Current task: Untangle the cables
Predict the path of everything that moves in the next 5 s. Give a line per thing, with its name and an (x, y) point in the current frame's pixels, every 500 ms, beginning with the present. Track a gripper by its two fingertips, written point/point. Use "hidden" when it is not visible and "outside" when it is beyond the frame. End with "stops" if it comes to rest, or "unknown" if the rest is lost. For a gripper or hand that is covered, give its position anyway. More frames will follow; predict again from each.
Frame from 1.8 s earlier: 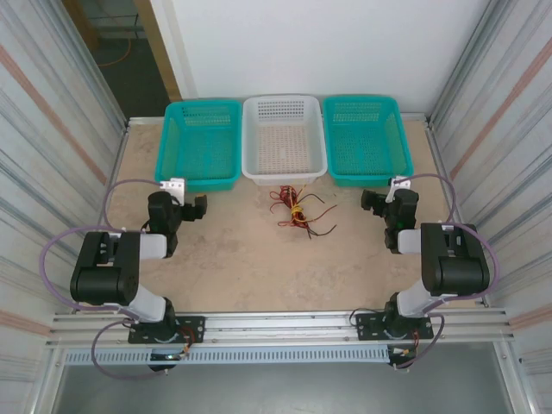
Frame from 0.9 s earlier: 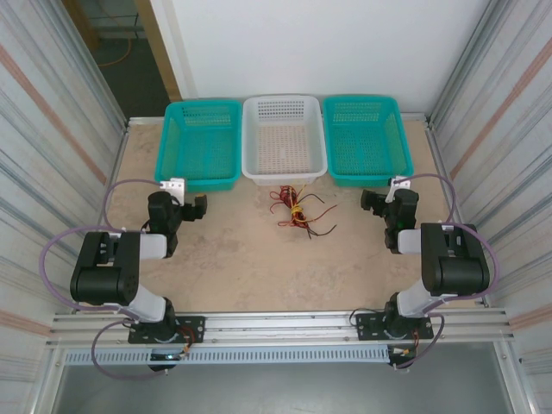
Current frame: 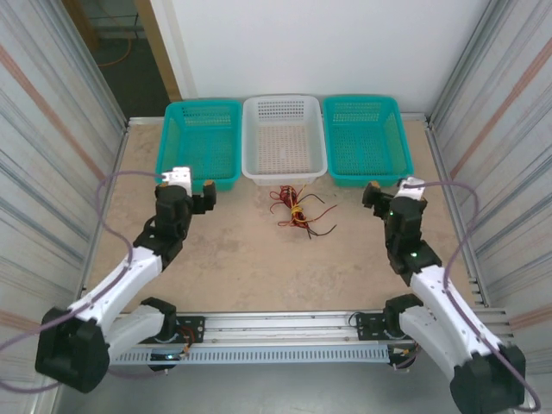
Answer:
tangled cable bundle: (296, 210) (296, 210) (296, 210) (296, 208) (291, 204) (278, 200) (267, 200) (259, 202) (257, 202) (249, 188) (251, 178)
yellow cable: (297, 209) (297, 209) (297, 209) (297, 208) (293, 205) (278, 200) (265, 200) (258, 202) (255, 202) (247, 190) (248, 181)
red cable: (291, 206) (291, 206) (291, 206) (291, 205) (286, 201) (274, 199) (263, 200) (255, 201) (253, 201) (248, 188) (251, 176)
robot's left gripper: (174, 183)/(207, 183) (190, 205)/(215, 200) (202, 214)/(221, 207) (208, 210)/(229, 203) (217, 212)/(242, 205) (240, 205)/(266, 192) (244, 207)/(266, 190) (252, 202)/(259, 194) (257, 200)/(259, 197) (242, 173)/(243, 170) (250, 158)/(251, 158)
robot's right gripper: (377, 184)/(409, 193) (317, 221)/(340, 221) (290, 222)/(314, 217) (291, 226)/(309, 220) (297, 220)/(299, 219) (288, 215)/(290, 213) (274, 220)/(276, 218) (271, 221)/(272, 219) (268, 223)/(269, 221) (289, 184)/(314, 169) (294, 164)/(302, 161)

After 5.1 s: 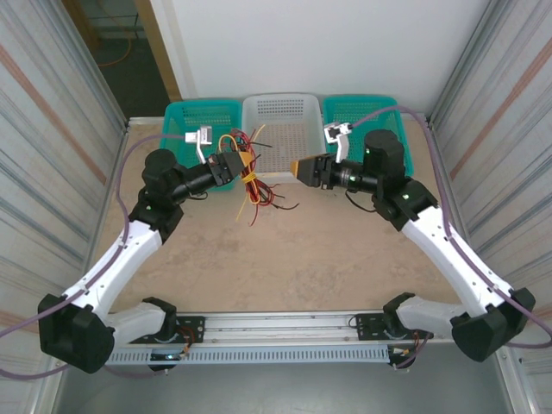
tangled cable bundle: (253, 176) (254, 176) (255, 177) (258, 177) (271, 168) (291, 155) (267, 129) (249, 126) (245, 135) (253, 144) (261, 153)
yellow cable: (249, 179) (251, 179) (252, 180) (255, 181) (268, 173) (287, 161) (270, 140) (254, 138) (251, 145) (258, 152) (265, 158)
red cable: (252, 174) (253, 174) (255, 175) (258, 175) (271, 166) (291, 154) (267, 128) (249, 125) (245, 134) (253, 142) (261, 151)
robot's left gripper: (250, 158)/(252, 158) (254, 160)/(255, 159) (254, 159)/(255, 159) (257, 162)/(258, 161) (275, 158)/(275, 158) (295, 144)/(294, 145) (269, 114)/(270, 115) (239, 111)/(242, 111) (238, 120)/(240, 120) (262, 150)/(262, 150) (264, 143)/(263, 144)
robot's right gripper: (292, 165)/(300, 163) (276, 173)/(281, 171) (272, 177)/(276, 175) (273, 175)/(273, 175) (284, 151)/(285, 151) (276, 147)/(276, 147) (265, 153)/(264, 153) (256, 172)/(256, 172) (277, 152)/(277, 152) (305, 128)/(306, 128) (301, 119)/(302, 119)

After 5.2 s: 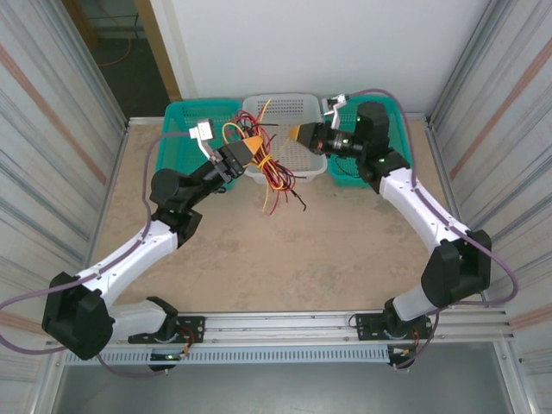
tangled cable bundle: (265, 156) (253, 137) (235, 125) (244, 135) (256, 150) (266, 155) (273, 146) (258, 109) (235, 78) (236, 96) (243, 128)
yellow cable: (267, 160) (257, 147) (240, 147) (251, 151) (272, 144) (284, 140) (289, 137) (277, 122) (265, 112) (281, 115) (305, 123)
red cable: (265, 154) (253, 136) (235, 124) (244, 134) (256, 148) (266, 154) (272, 144) (258, 106) (234, 77) (235, 94) (242, 126)
robot's left gripper: (262, 140)/(261, 141) (251, 121)/(252, 121) (221, 105)/(223, 104) (238, 121)/(241, 120) (255, 134)/(256, 134) (260, 145)/(260, 146) (275, 130)/(273, 131) (251, 64)/(249, 65) (230, 53)/(232, 53) (222, 91)/(224, 90) (235, 112)/(237, 112)
robot's right gripper: (290, 133)/(291, 133) (265, 160)/(265, 160) (257, 183)/(258, 183) (282, 171)/(283, 171) (328, 123)/(328, 123) (359, 97)/(359, 97) (340, 102)/(340, 102) (294, 133)/(294, 133) (282, 164)/(282, 165) (317, 152)/(317, 152) (379, 114)/(380, 114)

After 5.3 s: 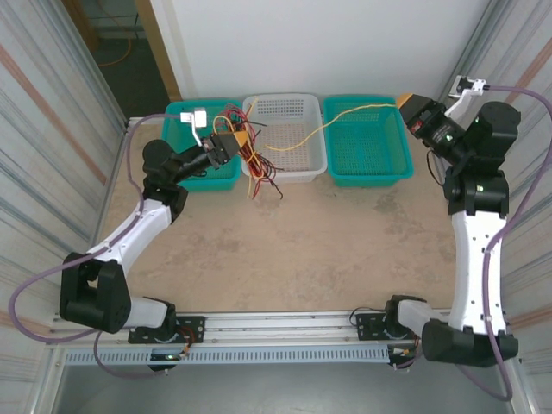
tangled cable bundle: (248, 149) (275, 134) (222, 124) (158, 120) (207, 159) (255, 199) (284, 222) (290, 227) (296, 232) stops
yellow cable: (322, 128) (324, 133) (338, 165) (352, 198) (362, 188) (372, 178) (367, 175) (344, 179) (321, 183) (309, 184) (305, 183)
red cable: (247, 147) (273, 131) (219, 122) (155, 120) (203, 160) (251, 200) (277, 221) stops
robot's left gripper: (245, 134)/(246, 135) (273, 126)/(271, 127) (221, 101)/(221, 100) (146, 118)/(148, 116) (260, 190)/(263, 190) (281, 213)/(284, 213) (285, 209)/(289, 209) (272, 195)/(296, 204) (284, 159)/(300, 179) (302, 174)/(303, 175) (297, 169)/(298, 169)
robot's right gripper: (402, 98)/(403, 98) (393, 114)/(393, 115) (369, 153)/(369, 153) (430, 155)/(430, 155) (458, 104)/(458, 104) (445, 110)/(445, 110) (435, 110)/(435, 110) (424, 110)/(425, 110) (351, 111)/(352, 112) (321, 110)/(322, 110) (319, 108)/(324, 109)

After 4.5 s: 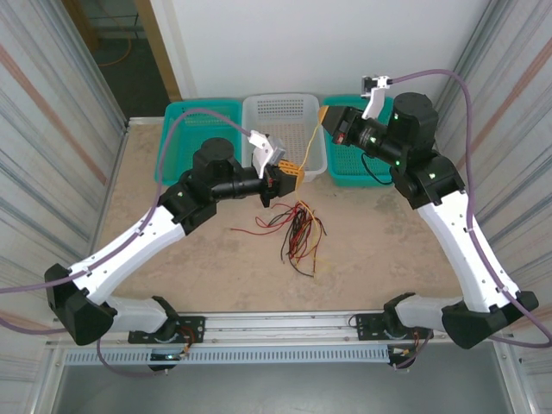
yellow cable: (309, 184) (308, 185) (259, 159) (209, 134) (197, 135) (194, 134) (190, 130) stops
robot's left gripper: (302, 173)/(304, 176) (300, 171)/(301, 172) (202, 107)/(203, 108) (162, 97)/(163, 97) (175, 117)/(186, 116) (170, 116)/(187, 114) (219, 155)/(235, 157) (250, 221)/(266, 226) (257, 230)/(273, 237) (257, 222)/(272, 227) (255, 222)/(267, 216)
robot's right gripper: (322, 110)/(323, 110) (320, 108)/(321, 109) (340, 139)/(357, 144) (340, 173)/(356, 177) (340, 175)/(355, 180) (334, 178)/(350, 182) (318, 203)/(335, 207) (311, 222)/(324, 225) (300, 233)/(313, 234) (302, 221)/(315, 223) (300, 211)/(314, 213)

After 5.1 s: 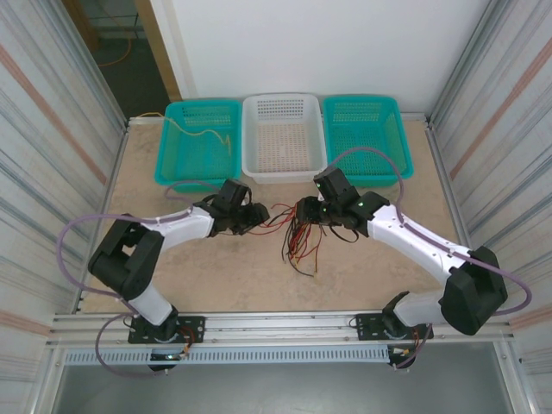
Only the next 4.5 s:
tangled cable bundle: (296, 232) (292, 235) (284, 242) (283, 240) stops
red cable: (279, 221) (273, 218) (267, 180) (278, 166) (282, 162) (285, 155) (284, 145) (281, 144) (279, 149) (277, 154)
robot's left gripper: (256, 224)/(267, 218) (262, 217)/(263, 217) (264, 172)/(264, 173) (254, 153)/(254, 154) (251, 152)/(252, 152) (253, 138)/(254, 138) (249, 129)/(249, 129) (240, 119)/(240, 119) (221, 102)/(221, 102) (237, 134)/(238, 134)
robot's right gripper: (300, 211)/(314, 213) (297, 209)/(311, 210) (277, 197)/(290, 197) (293, 195)/(310, 193) (308, 178)/(325, 175) (276, 197)/(289, 194) (270, 208)/(282, 206) (278, 222)/(279, 222) (283, 236)/(293, 235) (312, 172)/(336, 166)

